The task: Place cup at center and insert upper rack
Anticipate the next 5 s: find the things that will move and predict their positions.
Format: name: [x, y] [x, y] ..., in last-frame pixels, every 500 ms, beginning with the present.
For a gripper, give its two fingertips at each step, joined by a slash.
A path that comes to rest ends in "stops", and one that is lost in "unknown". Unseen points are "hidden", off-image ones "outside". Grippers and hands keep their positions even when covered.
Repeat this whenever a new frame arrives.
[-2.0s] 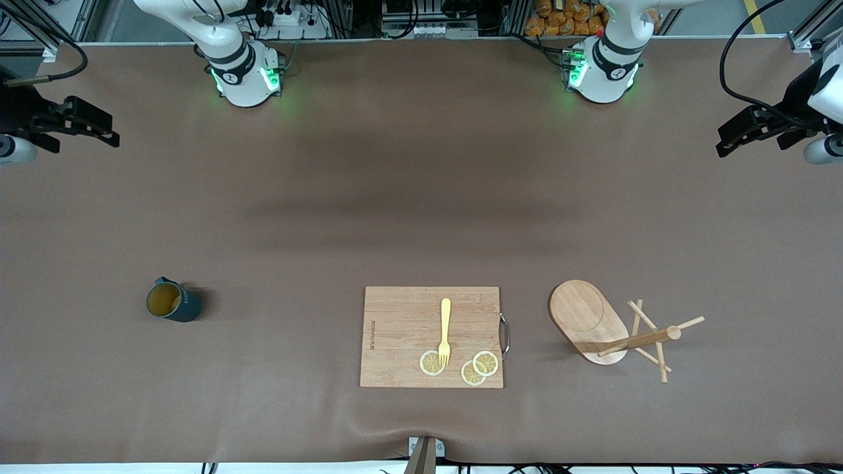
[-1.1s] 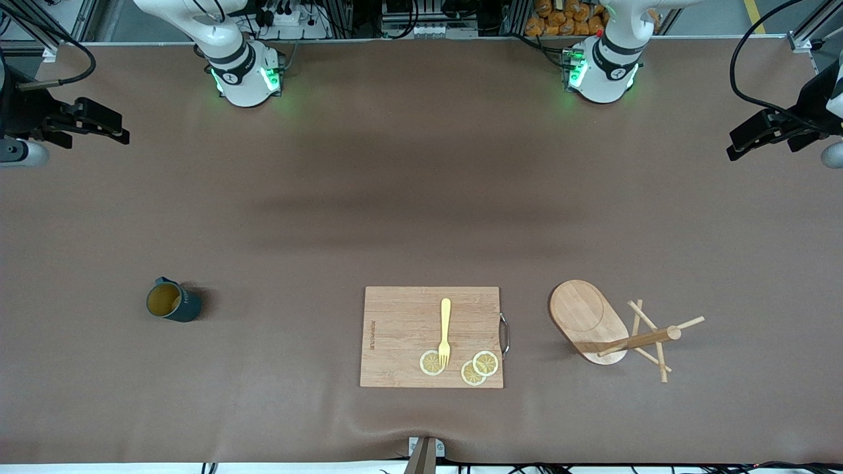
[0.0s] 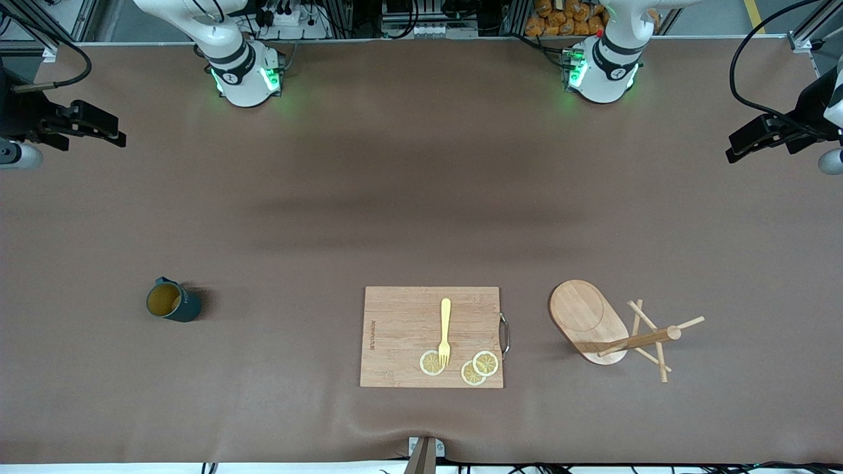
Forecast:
dark teal mug: [173, 300] [173, 300] [173, 300] [173, 300] [173, 300] [173, 300] [173, 300] [180, 302] [219, 303] [301, 269] [388, 223]
robot's left gripper: [731, 159]/[786, 150] [726, 161]/[780, 153] [723, 165]/[777, 157] [719, 174]/[773, 167] [716, 179]/[769, 172] [716, 179]/[770, 172] [717, 180]/[770, 172] [724, 176]/[778, 168] stops
robot's right gripper: [70, 145]/[123, 141] [74, 151]/[126, 148] [100, 202]/[148, 200] [127, 278]/[167, 274] [148, 298]/[185, 293] [159, 302]/[195, 297] [174, 302]/[194, 297] [183, 297]/[185, 296] [226, 298]/[228, 297] [312, 267]/[314, 266] [392, 215]/[393, 213]

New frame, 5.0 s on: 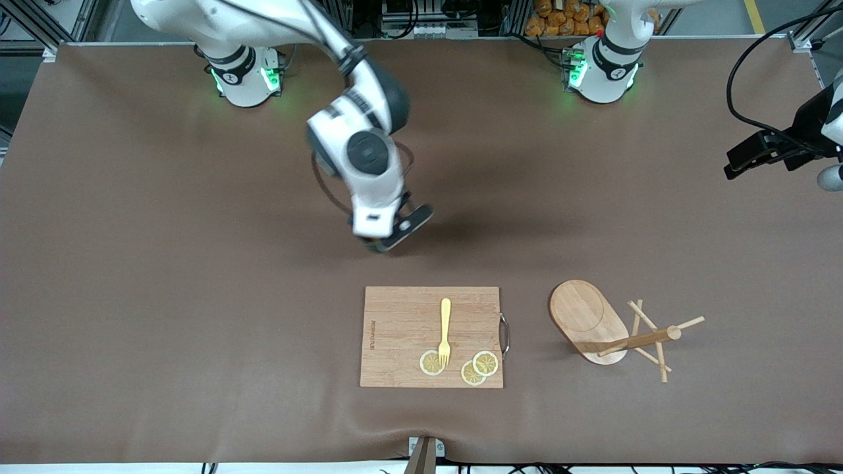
dark teal mug: [386, 225] [416, 191] [423, 183] [428, 177] [433, 170] stops
robot's left gripper: [729, 175]/[784, 167] [730, 175]/[785, 167] [731, 175]/[785, 167] [730, 175]/[785, 167] [723, 178]/[777, 171] [713, 182]/[767, 176] [705, 181]/[760, 176] [638, 173]/[691, 165] [540, 155]/[588, 140] [449, 146]/[486, 123] [409, 150]/[438, 124]
robot's right gripper: [385, 220]/[387, 219] [429, 176]/[430, 175] [438, 162]/[439, 161] [444, 159]/[446, 158] [445, 158]/[447, 157] [446, 159]/[449, 157] [444, 163]/[460, 154] [415, 162]/[448, 143] [221, 137]/[277, 123] [66, 140]/[126, 132] [29, 157]/[87, 154]

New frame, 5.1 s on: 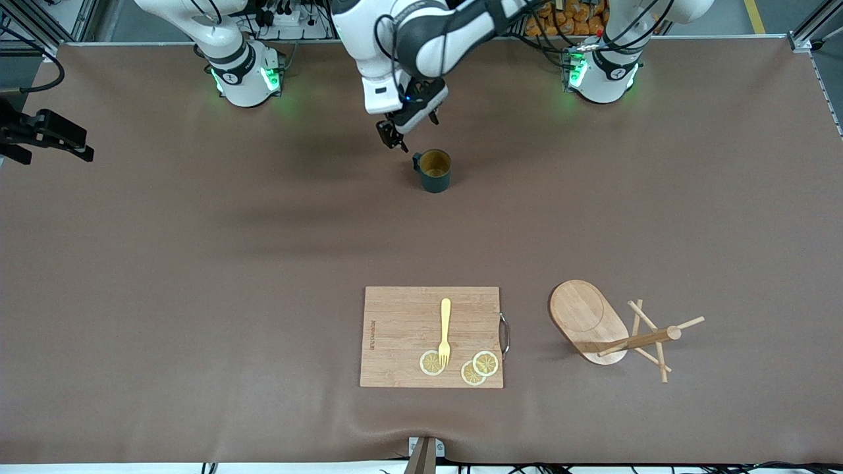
dark teal mug: [433, 171] [433, 171] [433, 171] [433, 171] [433, 171] [433, 171] [433, 171] [435, 172] [436, 182] [449, 202] [463, 219]
robot's left gripper: [405, 148]/[433, 122] [399, 142]/[423, 118] [407, 151]/[430, 128] [403, 163]/[425, 139] [407, 170]/[424, 147] [408, 169]/[421, 151] [411, 168]/[421, 152] [417, 164]/[420, 158] [417, 175]/[420, 169] [427, 193]/[430, 187] [442, 212]/[445, 205]
robot's right gripper: [32, 159]/[90, 156] [37, 159]/[94, 157] [42, 159]/[96, 158] [46, 160]/[100, 160] [55, 161]/[106, 161] [58, 164]/[108, 163] [59, 166]/[109, 165] [50, 165]/[101, 164] [44, 164]/[96, 164] stops

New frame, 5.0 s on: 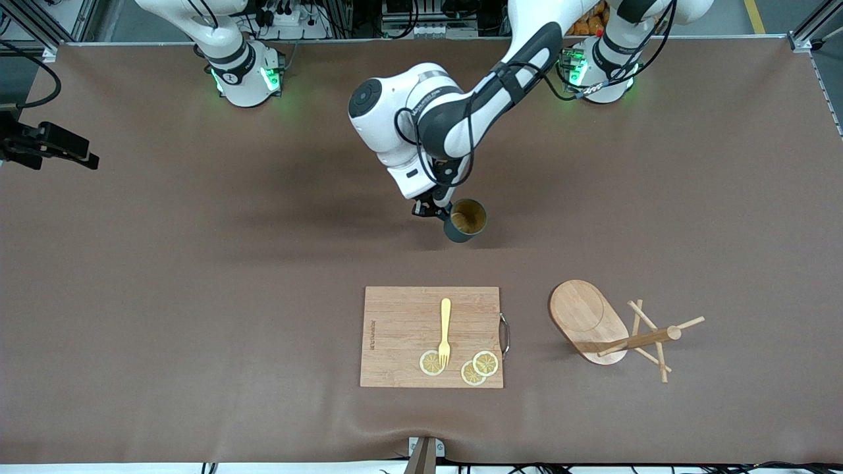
dark teal mug: [464, 220] [497, 231] [560, 248] [583, 258] [588, 275] [594, 284] [600, 283] [606, 288] [612, 293] [619, 298] [625, 303]
robot's left gripper: [442, 212]/[446, 205] [472, 218]/[477, 210] [557, 238]/[561, 228] [591, 246]/[594, 237] [603, 264]/[604, 255] [611, 280]/[612, 270] [619, 278]/[619, 269] [630, 282]/[630, 273] [639, 284]/[638, 275] [646, 289]/[643, 281] [651, 295]/[648, 286]

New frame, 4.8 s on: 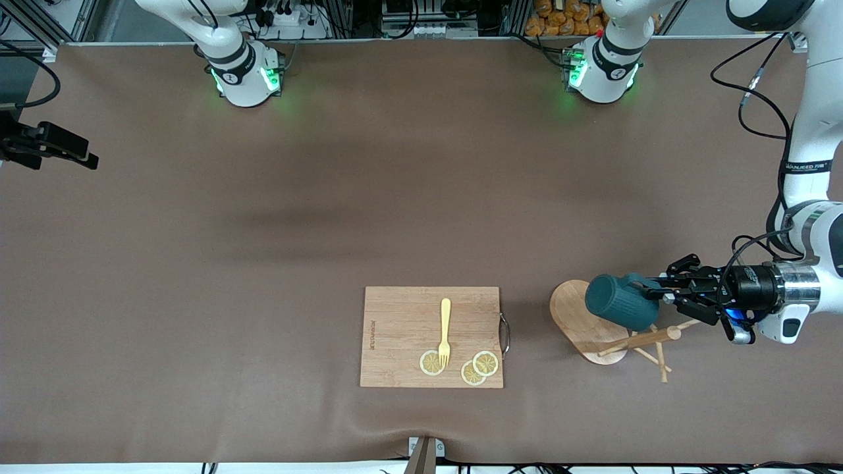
robot's left gripper: [648, 294]/[645, 284] [658, 298]/[655, 289] [657, 300]/[654, 291] [655, 302]/[651, 293] [653, 304]/[648, 293] [668, 321]/[652, 287] [702, 326]/[676, 285] [738, 273]/[720, 240] [695, 190]/[712, 173] [688, 171]/[732, 162] [704, 183]/[754, 171]
robot's right gripper: [42, 164]/[94, 164] [41, 164]/[94, 164] [38, 164]/[90, 164] [38, 164]/[90, 164] [31, 167]/[85, 167] [24, 169]/[81, 169] [22, 168]/[81, 169] [21, 168]/[79, 169] [34, 170]/[93, 169] [46, 182]/[103, 182] [57, 184]/[107, 185]

